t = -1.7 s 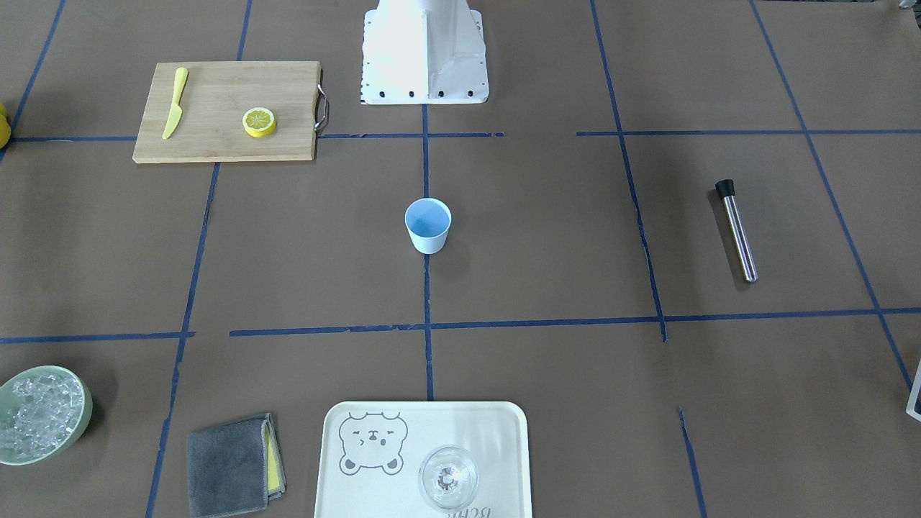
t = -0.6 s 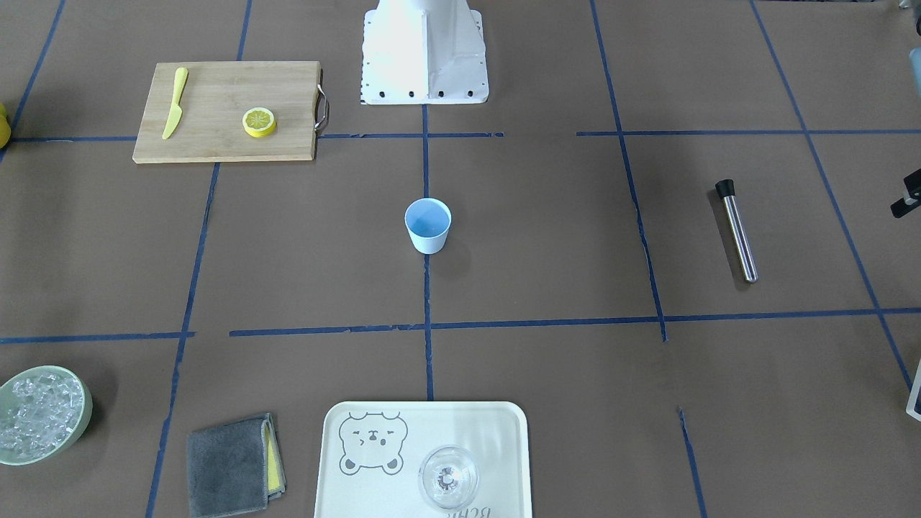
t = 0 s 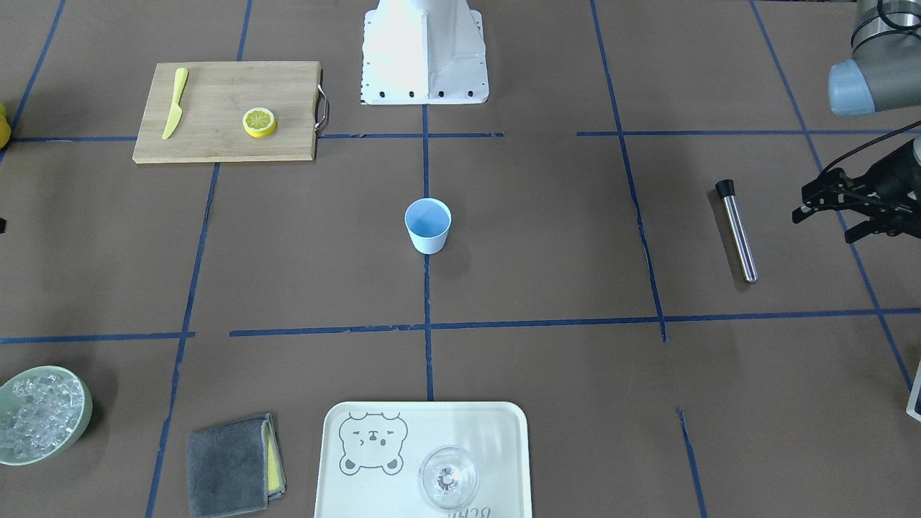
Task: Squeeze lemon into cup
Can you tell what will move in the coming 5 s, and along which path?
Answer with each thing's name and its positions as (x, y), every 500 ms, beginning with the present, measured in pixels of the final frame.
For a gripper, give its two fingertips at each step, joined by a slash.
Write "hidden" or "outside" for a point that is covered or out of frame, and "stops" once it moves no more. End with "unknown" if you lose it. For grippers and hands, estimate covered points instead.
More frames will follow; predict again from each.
lemon slice: (259, 119) (259, 119) (259, 119) (259, 119) (258, 119) (257, 117) (255, 115) (253, 113) (258, 116) (275, 125) (332, 153)
lemon slice: (259, 122) (259, 122) (259, 122) (259, 122) (259, 122) (258, 121) (250, 122) (237, 124) (229, 125) stops
robot's right gripper: (7, 228)/outside (204, 173)/(152, 179) (270, 123)/(223, 126) (281, 121)/(236, 124) (280, 125)/(235, 126) (278, 125)/(240, 127) (274, 122)/(246, 123) (269, 120)/(246, 121) (266, 119)/(247, 121) (286, 128)/(266, 130) (350, 162)/(331, 163)

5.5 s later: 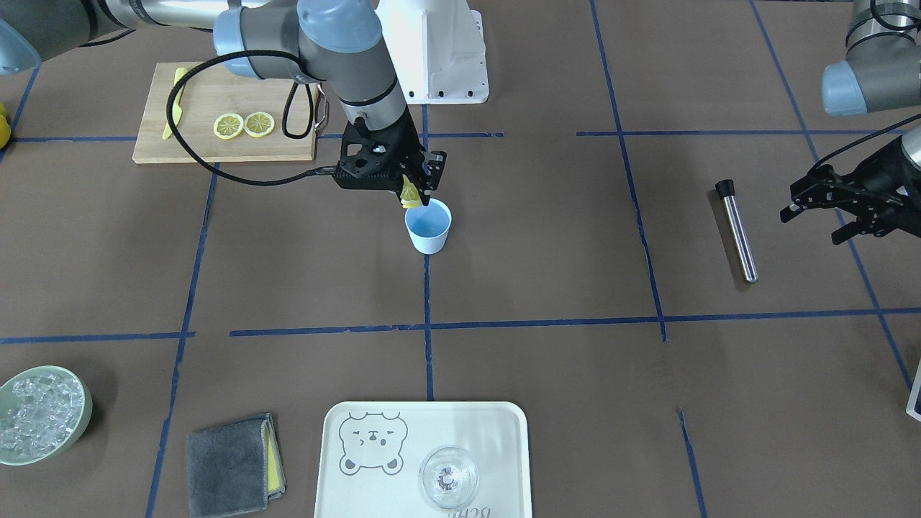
lemon slice: (410, 191) (416, 202) (423, 213) (426, 222) (427, 230) stops
steel muddler with black tip: (737, 230) (737, 230) (737, 230) (737, 230) (737, 230) (737, 230) (737, 230) (737, 230) (736, 229) (735, 229) (679, 215)
robot's left gripper: (831, 240)/(783, 219) (831, 240)/(783, 219) (831, 240)/(783, 219) (831, 241)/(782, 220) (791, 252)/(743, 244) (786, 268)/(738, 266) (785, 271)/(743, 271) (775, 270)/(735, 269) (763, 268)/(726, 267) (748, 268)/(733, 267) (732, 257)/(716, 255)
robot's right gripper: (423, 201)/(404, 200) (440, 220)/(422, 220) (438, 221)/(415, 220) (443, 213)/(394, 210) (352, 230)/(301, 227) (275, 246)/(223, 247) (274, 243)/(222, 244) (278, 239)/(225, 242) (278, 239)/(226, 241) (279, 238)/(227, 240) (280, 230)/(227, 234)

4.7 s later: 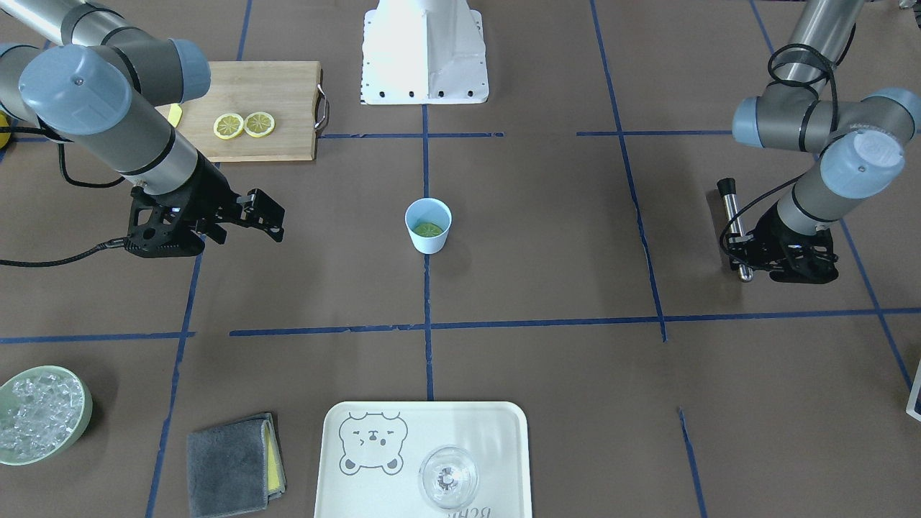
steel muddler with black tip: (735, 229) (652, 208) (569, 187) (509, 177) (458, 170) (432, 174) (432, 190) (431, 200) (426, 194) (420, 189) (430, 176)
robot's left gripper: (747, 267)/(732, 266) (712, 248)/(696, 246) (561, 212)/(544, 205) (449, 188)/(434, 176) (425, 168)/(409, 156) (444, 172)/(425, 162) (443, 191)/(425, 182) (436, 200)/(419, 191) (435, 204)/(418, 196) (426, 188)/(409, 179) (434, 168)/(415, 156)
robot's right gripper: (279, 237)/(227, 240) (278, 225)/(225, 229) (239, 220)/(185, 224) (201, 228)/(149, 227) (193, 231)/(140, 229) stops

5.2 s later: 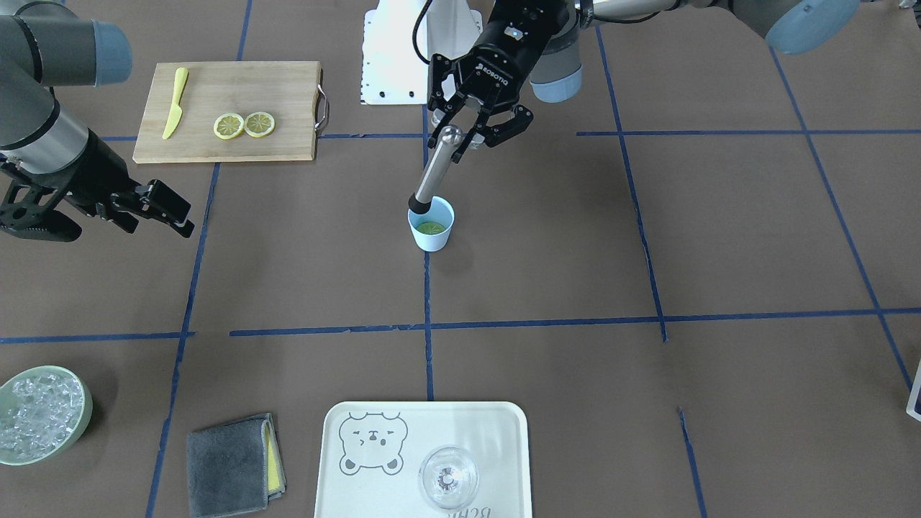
steel muddler with black tip: (435, 170) (512, 218) (590, 267) (642, 269) (684, 254) (727, 240) (744, 234) stops
robot's left gripper: (451, 158)/(430, 146) (509, 220)/(487, 209) (594, 296)/(574, 286) (674, 290)/(656, 285) (729, 281)/(712, 280) (760, 274)/(743, 274) (765, 276)/(749, 276) stops

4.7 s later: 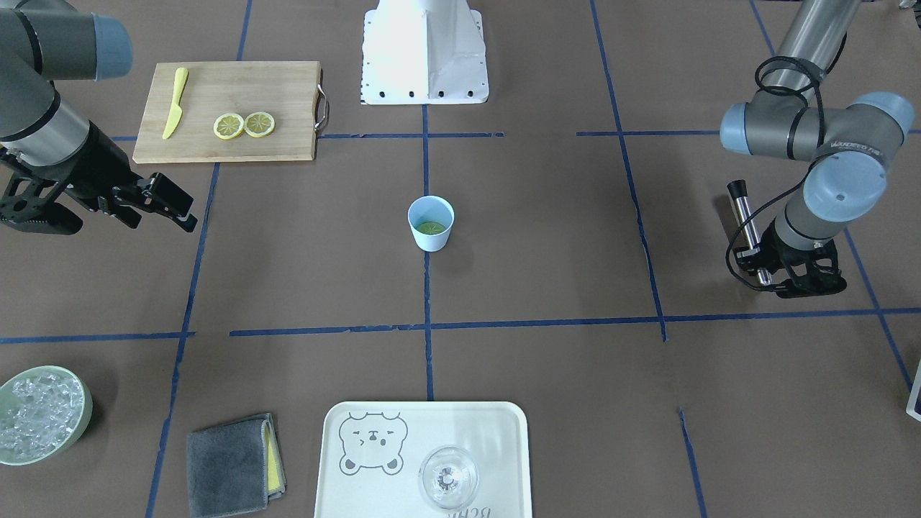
robot's left gripper: (766, 270)/(751, 272) (768, 270)/(747, 272) (786, 270)/(737, 272) (889, 267)/(830, 256) outside outside outside outside outside outside outside
robot's right gripper: (192, 228)/(140, 224) (192, 226)/(141, 223) (191, 221)/(140, 219) (138, 221)/(86, 219) (24, 256)/outside outside outside outside stops

